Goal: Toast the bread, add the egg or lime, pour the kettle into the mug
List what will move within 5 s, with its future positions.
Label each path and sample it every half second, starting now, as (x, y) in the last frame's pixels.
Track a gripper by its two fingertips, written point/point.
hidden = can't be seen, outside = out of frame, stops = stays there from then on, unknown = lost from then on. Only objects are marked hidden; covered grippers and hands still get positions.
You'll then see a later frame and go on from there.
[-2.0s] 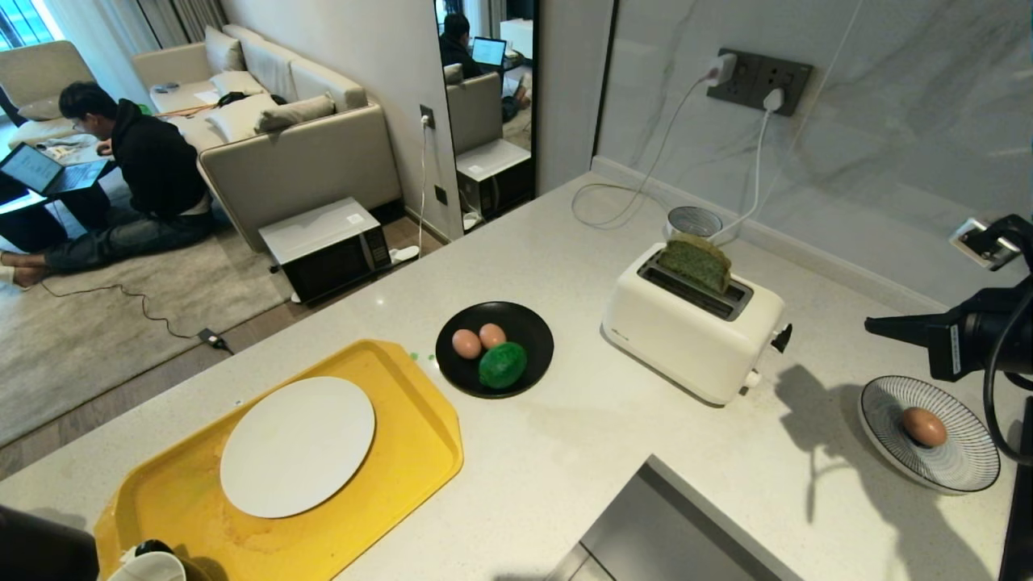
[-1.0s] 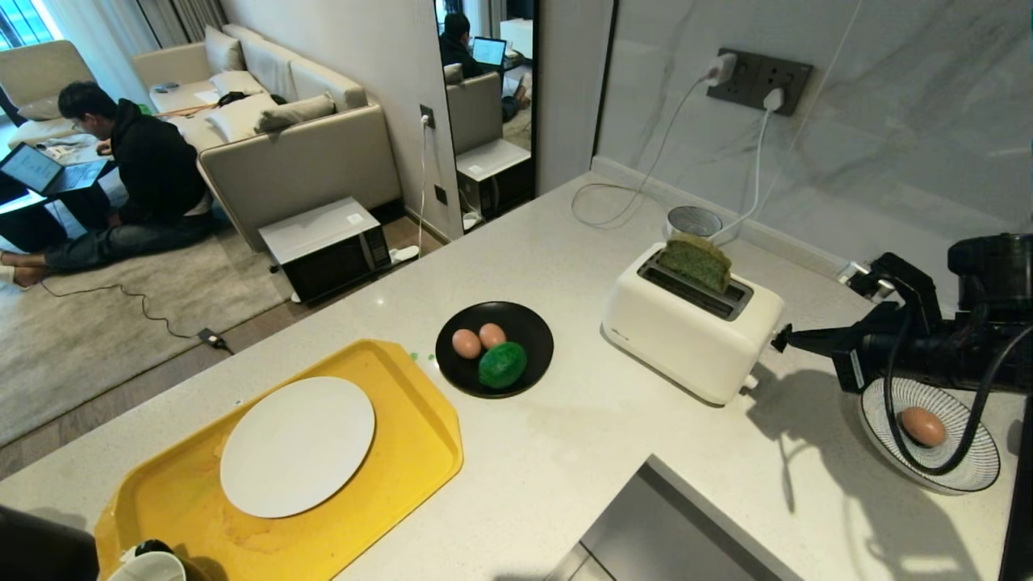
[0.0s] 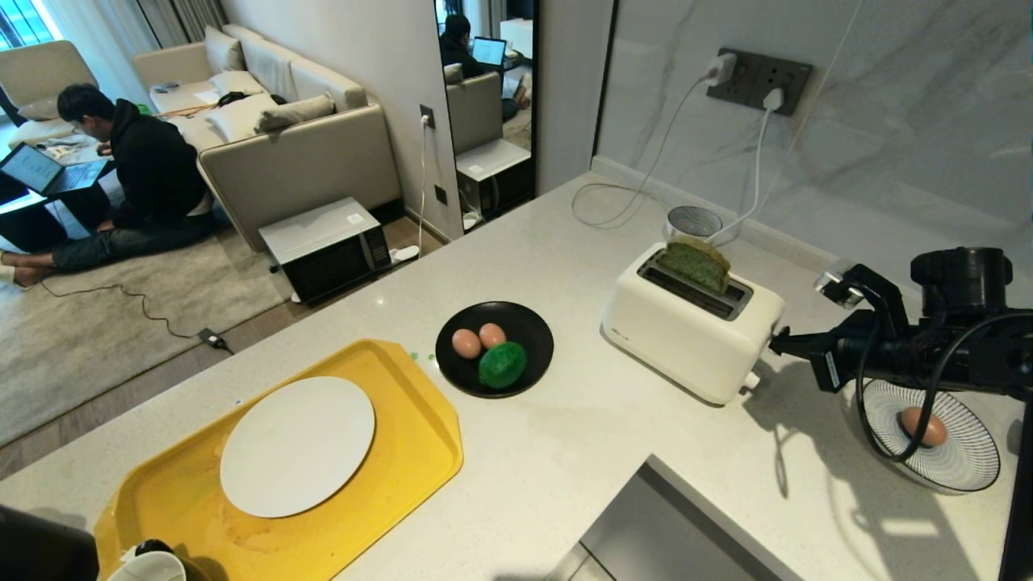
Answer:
black toaster lever: (780, 341) (773, 351) (766, 357) stops
robot's right gripper: (778, 341)/(779, 340) (771, 352)/(772, 352) stops

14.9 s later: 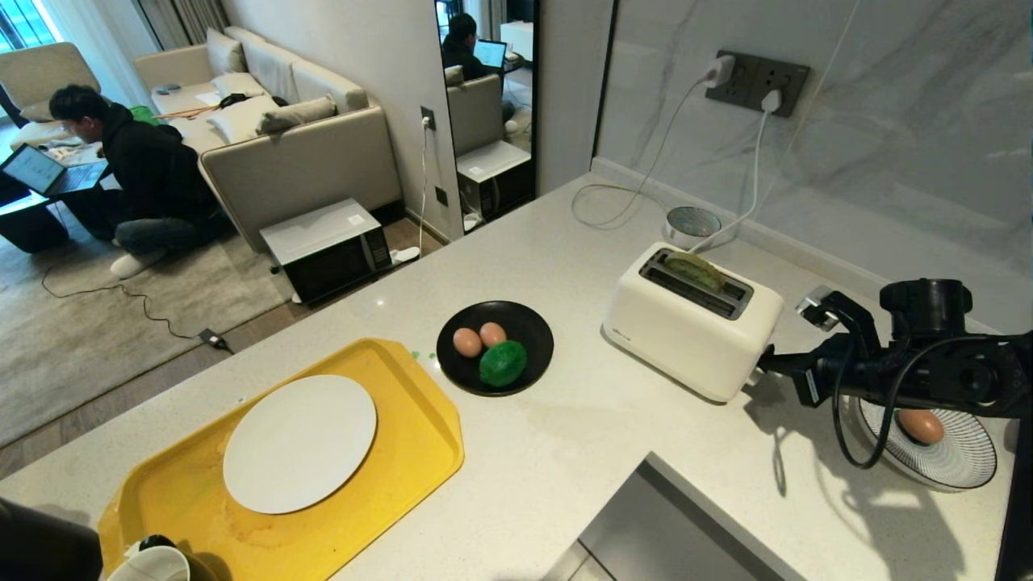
black toaster lever: (767, 360) (767, 357) (772, 344) (778, 337) stops
robot's right gripper: (769, 363)/(770, 362) (770, 361)/(770, 361) (779, 343)/(779, 343) (803, 314)/(804, 314) (855, 284)/(856, 283) (891, 305)/(892, 305) (985, 350)/(987, 350) (1006, 378)/(1008, 378) (893, 356)/(894, 356) (858, 336)/(859, 336) (824, 305)/(825, 305)

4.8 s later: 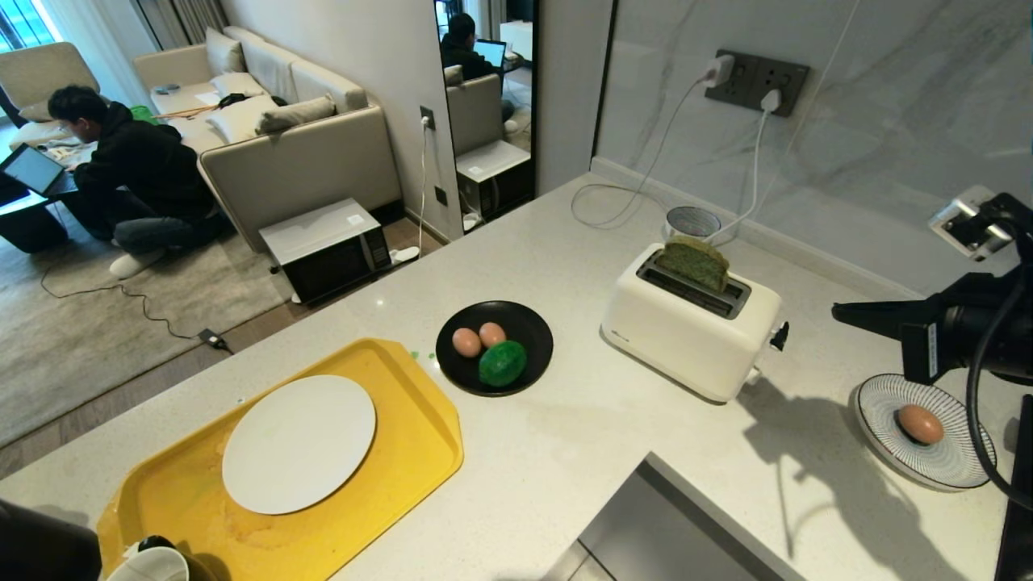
green bread slice: (691, 276) (691, 276) (691, 276) (691, 276) (691, 276) (691, 276) (691, 275) (695, 270) (713, 247) (784, 221) (902, 222)
robot's right gripper: (835, 307)/(836, 307) (817, 304)/(823, 300) (775, 282)/(811, 255) (729, 261)/(769, 213) (699, 267)/(739, 220) (683, 273)/(723, 228) (688, 260)/(713, 233) (704, 241)/(705, 240) (728, 213)/(729, 212) (809, 173)/(811, 172) (952, 174)/(955, 172)

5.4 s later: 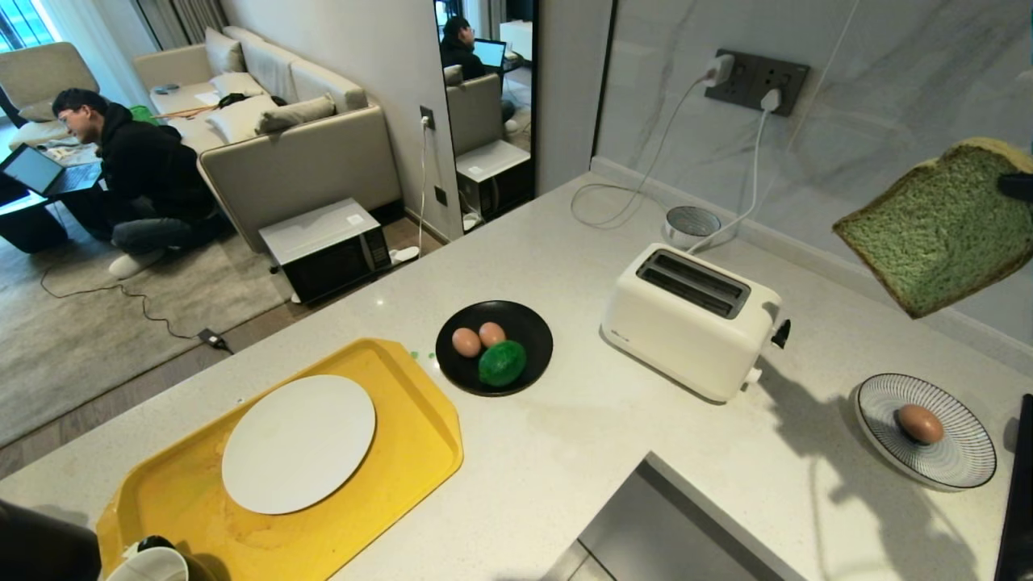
green bread slice: (946, 226) (949, 227) (949, 233) (949, 235) (945, 240) (941, 245) (938, 244) (927, 262) (917, 280) (823, 305) (716, 330)
black toaster lever: (781, 334) (781, 334) (781, 334) (781, 334) (823, 349) (872, 366) hidden hidden hidden hidden hidden
robot's right gripper: (1001, 177)/(1004, 175) (1009, 176)/(1013, 175) (1013, 183)/(1017, 181) (1012, 186)/(1015, 185) (1010, 190)/(1013, 189) (1005, 193)/(1008, 192) (1000, 193)/(1003, 192) (993, 207)/(997, 206) (976, 227)/(979, 225) (842, 286)/(844, 284) (702, 289)/(705, 288)

